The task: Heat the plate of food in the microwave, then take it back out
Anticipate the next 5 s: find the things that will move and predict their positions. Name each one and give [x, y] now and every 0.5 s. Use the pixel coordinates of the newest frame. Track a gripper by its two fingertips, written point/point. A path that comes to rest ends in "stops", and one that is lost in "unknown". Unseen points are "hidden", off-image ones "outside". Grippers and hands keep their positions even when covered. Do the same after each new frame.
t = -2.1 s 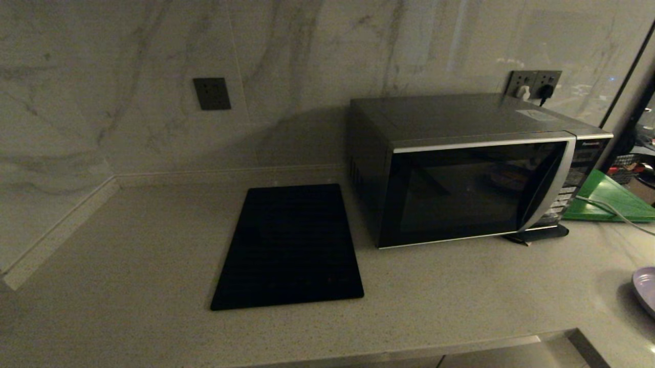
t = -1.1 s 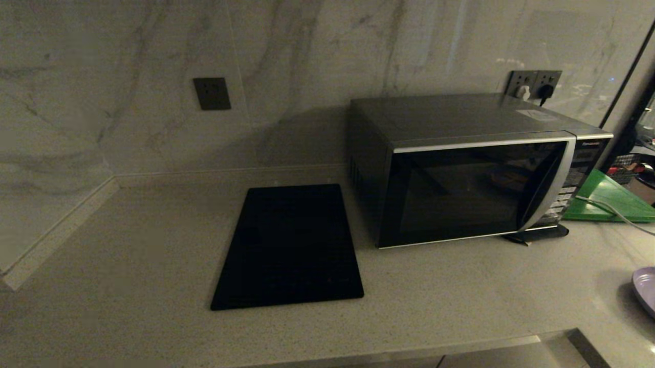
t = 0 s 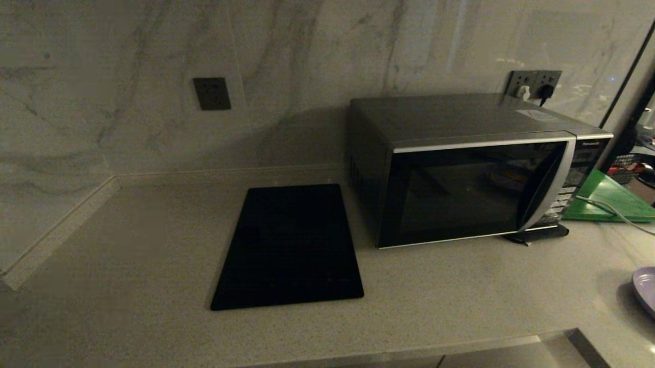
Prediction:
robot's right gripper: outside outside outside outside [626, 170]/outside [604, 178]/outside [593, 158]/[639, 190] [572, 181]/[623, 209] [551, 190]/[603, 216] [540, 192]/[587, 217] [539, 190]/[584, 214]

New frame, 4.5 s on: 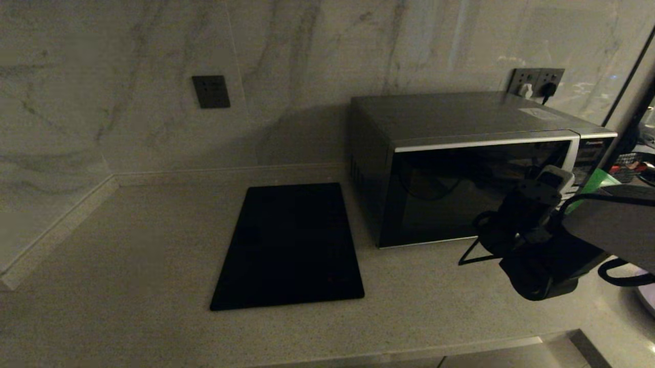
microwave door: [472, 191] [472, 191] [472, 191] [472, 191] [475, 191] [477, 192] [480, 193] [484, 195] stops
robot's right gripper: [539, 192]/[587, 217] [539, 190]/[584, 214] [548, 192]/[593, 215] [550, 195]/[596, 219] [557, 195]/[605, 221] [563, 197]/[612, 224] [573, 199]/[624, 228] [574, 200]/[627, 228] [550, 197]/[604, 224] [555, 169]/[620, 192] [590, 143]/outside

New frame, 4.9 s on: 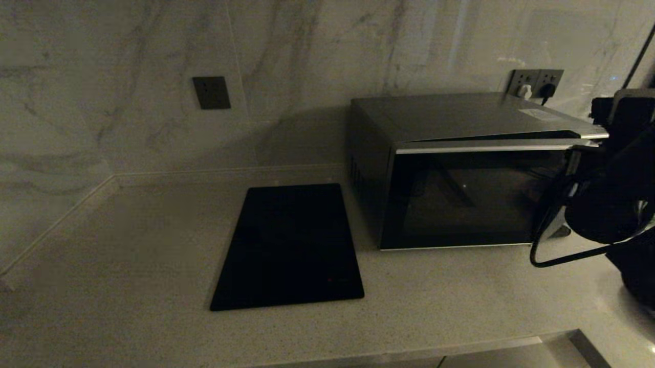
microwave door: [485, 195] [485, 195] [485, 195] [485, 195] [485, 195] [485, 195] [485, 195] [485, 195] [486, 196] [491, 200] [496, 204]
robot's right gripper: [587, 145]/outside [605, 130]/outside outside outside outside outside [649, 68]/[650, 68] [589, 111]/[590, 112] [567, 133]/[568, 133] [566, 139]/[567, 139] [576, 157]/[577, 158]

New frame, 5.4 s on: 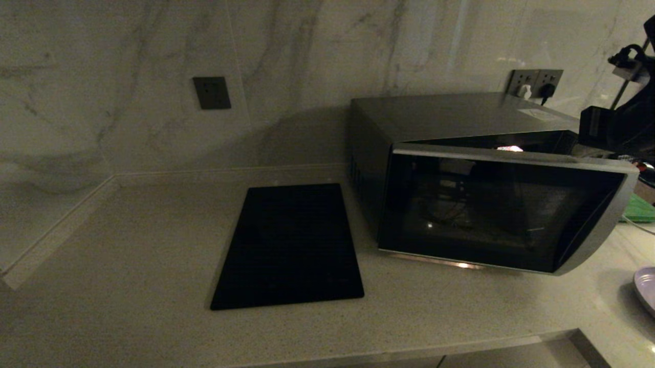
microwave door: [500, 208] [507, 214] [508, 215] [509, 216] [515, 225] [522, 246] [500, 264] [475, 283] [467, 287] [463, 287] [459, 287]
robot's right gripper: [578, 153]/[579, 153] [590, 124]/[591, 124] [592, 144]/[594, 144] [608, 159]/[609, 159] [614, 180]/[616, 180] [625, 211]/[626, 211] [616, 245]/[618, 245] [611, 247]/[613, 247] [567, 277]/[568, 277] [563, 286]/[565, 286] [561, 296]/[562, 295]

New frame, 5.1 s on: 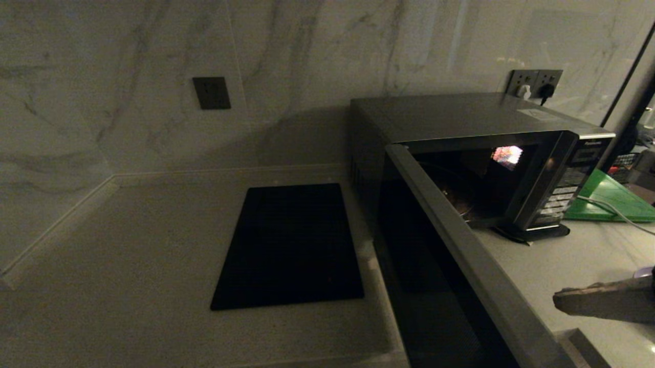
robot's right gripper: [561, 297]/[562, 296] [588, 248]/[589, 248] outside outside outside outside outside outside outside outside outside

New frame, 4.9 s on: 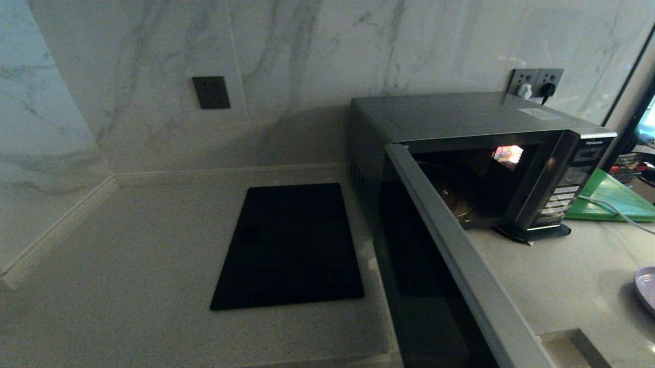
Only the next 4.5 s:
purple plate of fries: [654, 296] [654, 296] [654, 297] [654, 296] [654, 294] [654, 283] [637, 267] [606, 249] [563, 230] [520, 211]
robot's right gripper: outside outside outside outside outside outside outside outside [601, 258]/[602, 259] [557, 236]/[558, 237]

